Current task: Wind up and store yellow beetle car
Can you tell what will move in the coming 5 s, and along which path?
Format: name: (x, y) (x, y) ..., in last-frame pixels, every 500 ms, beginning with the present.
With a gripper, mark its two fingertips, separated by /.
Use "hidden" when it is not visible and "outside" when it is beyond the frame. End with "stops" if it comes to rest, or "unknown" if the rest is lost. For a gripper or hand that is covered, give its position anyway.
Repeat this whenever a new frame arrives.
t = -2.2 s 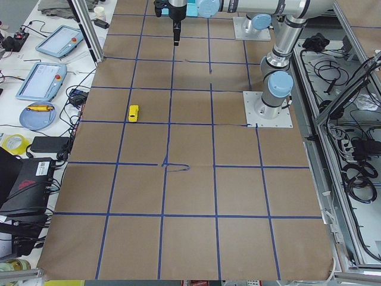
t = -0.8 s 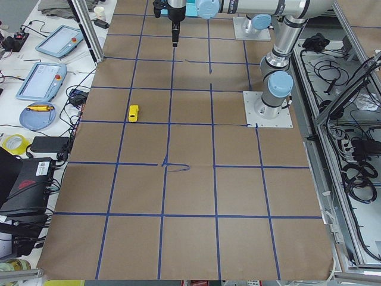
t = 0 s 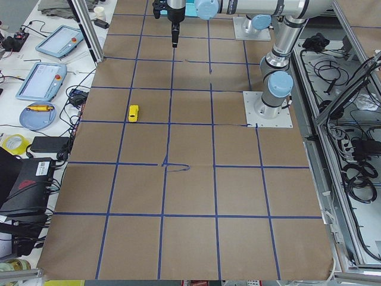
robot's left gripper: (175, 48)/(175, 35) (175, 48)/(175, 35) (175, 48)/(175, 35) (171, 49)/(175, 37) (165, 55)/(175, 45) (152, 72)/(166, 64) (131, 86)/(147, 80) (116, 97)/(133, 94) (119, 103)/(135, 102) (125, 111)/(140, 110) (123, 111)/(138, 110)

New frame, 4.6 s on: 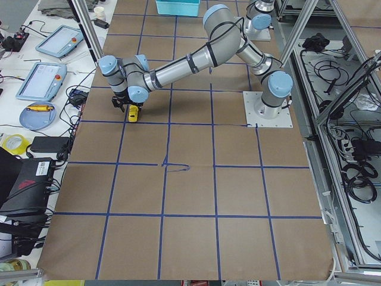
yellow beetle toy car: (133, 113) (133, 113) (133, 113) (133, 113) (133, 113) (133, 114) (133, 114) (133, 117) (132, 120) (132, 123) (132, 125)
robot's left gripper: (125, 111)/(140, 111) (123, 111)/(138, 110) (125, 111)/(140, 111) (128, 112)/(138, 112) (130, 112)/(137, 112) (130, 112)/(137, 112) (130, 114)/(138, 114) (130, 116)/(138, 116) (130, 119)/(137, 119) (129, 121)/(137, 122) (129, 124)/(137, 124)

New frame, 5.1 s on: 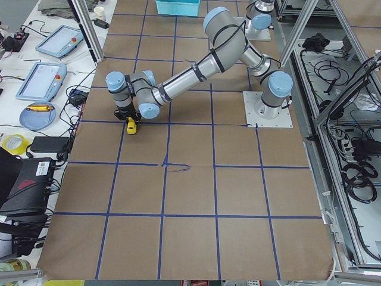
yellow beetle toy car: (132, 125) (132, 128) (132, 130) (132, 129) (133, 126) (136, 102) (139, 73) (142, 49) (143, 38) stops
robot's left gripper: (129, 124)/(137, 124) (129, 126)/(137, 126) (129, 129)/(137, 129) (129, 129)/(137, 129) (126, 128)/(140, 128) (125, 127)/(141, 127) (125, 125)/(141, 124) (132, 110)/(148, 105) (150, 89)/(162, 79) (165, 65)/(172, 55) (177, 53)/(180, 41)
robot's right gripper: outside outside outside outside outside outside outside outside outside outside (177, 0)/outside

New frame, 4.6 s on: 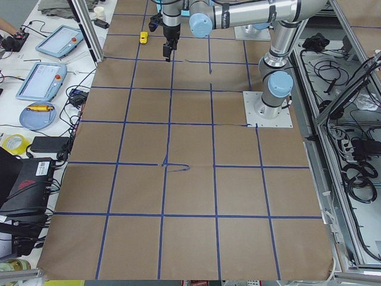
yellow beetle toy car: (143, 38) (143, 38) (143, 38) (143, 38) (143, 38) (143, 38) (143, 38) (144, 35) (144, 32) (145, 30) hidden
robot's left gripper: (168, 62)/(174, 51) (178, 50)/(181, 38) (181, 44)/(184, 32) stops
robot's right gripper: outside (175, 3)/outside (167, 16)/(159, 9) (158, 24)/(147, 19) (152, 31)/(140, 27) (150, 37)/(138, 34) (150, 39)/(138, 36) (151, 41)/(139, 38) (148, 39)/(142, 38) (152, 26)/(145, 25) (162, 3)/(156, 2)

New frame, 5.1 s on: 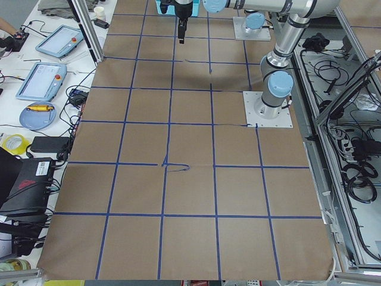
robot's right gripper: outside outside outside (181, 0)/(176, 0) (181, 2)/(176, 2) outside outside outside outside outside outside

